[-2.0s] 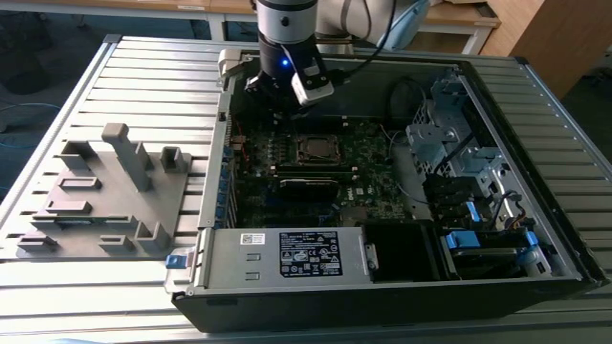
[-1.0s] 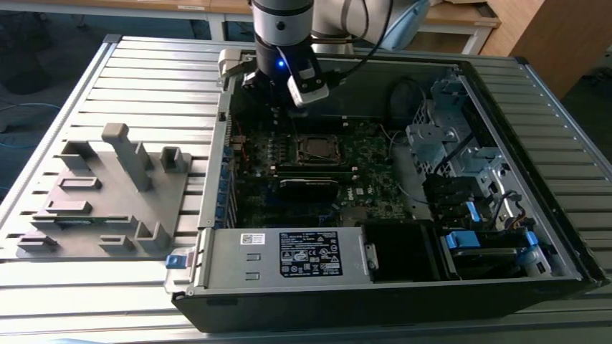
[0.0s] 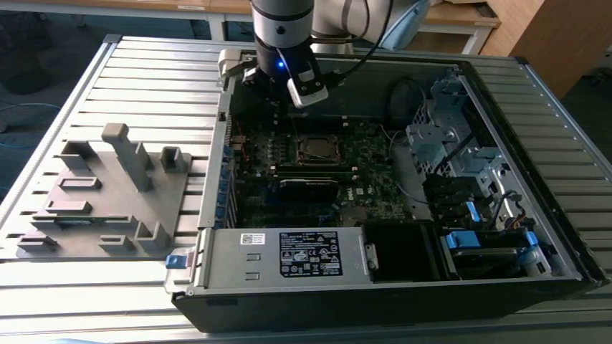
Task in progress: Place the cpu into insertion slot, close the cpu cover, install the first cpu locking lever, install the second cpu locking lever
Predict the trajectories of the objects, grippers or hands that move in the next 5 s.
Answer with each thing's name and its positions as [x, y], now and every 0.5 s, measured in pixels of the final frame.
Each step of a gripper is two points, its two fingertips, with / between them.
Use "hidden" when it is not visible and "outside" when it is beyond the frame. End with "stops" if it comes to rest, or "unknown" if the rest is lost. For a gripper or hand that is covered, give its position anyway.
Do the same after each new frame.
metal cpu locking lever: [295, 127] [295, 127] [297, 127] [302, 127] [308, 126] [314, 126] stops
gripper: [286, 116]/[286, 116] [286, 113]/[286, 113] [287, 113]/[286, 113] [293, 113]/[293, 113] [302, 113]/[301, 113] [305, 113]/[305, 113] [305, 116]/[305, 116] [306, 119]/[305, 119] [308, 120]/[308, 120] stops

